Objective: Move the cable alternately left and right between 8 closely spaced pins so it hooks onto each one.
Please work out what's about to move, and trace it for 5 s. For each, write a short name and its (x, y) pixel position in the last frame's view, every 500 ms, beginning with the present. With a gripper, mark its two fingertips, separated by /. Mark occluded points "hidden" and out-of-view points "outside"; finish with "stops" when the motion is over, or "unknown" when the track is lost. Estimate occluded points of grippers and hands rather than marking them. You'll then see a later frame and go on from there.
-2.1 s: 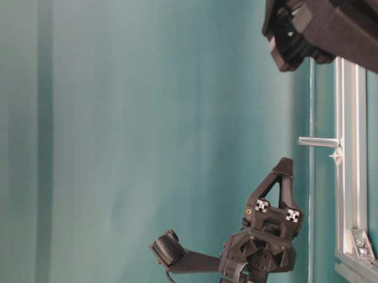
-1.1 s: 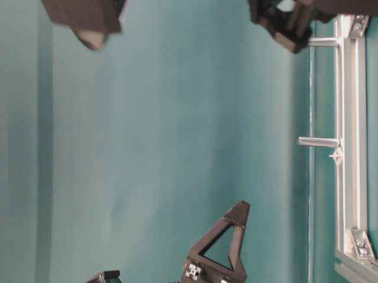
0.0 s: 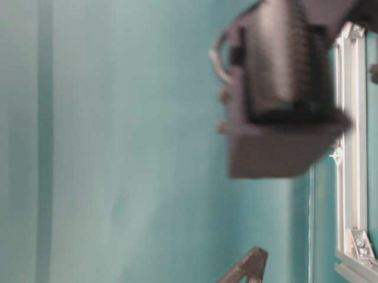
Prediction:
robot's left gripper: (251, 257)/(254, 259) outside outside outside outside stops

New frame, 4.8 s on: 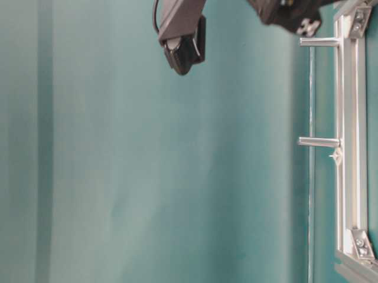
robot's right gripper: outside (368, 36)/(368, 24) outside outside outside outside outside outside outside outside outside

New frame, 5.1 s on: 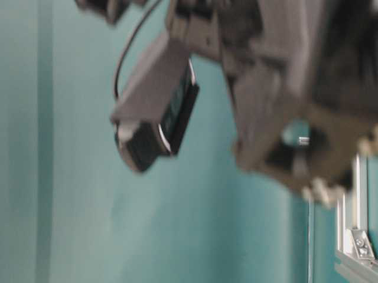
robot's right gripper: outside outside outside outside outside outside outside (368, 211)/(369, 196) (370, 261)/(371, 245) outside outside

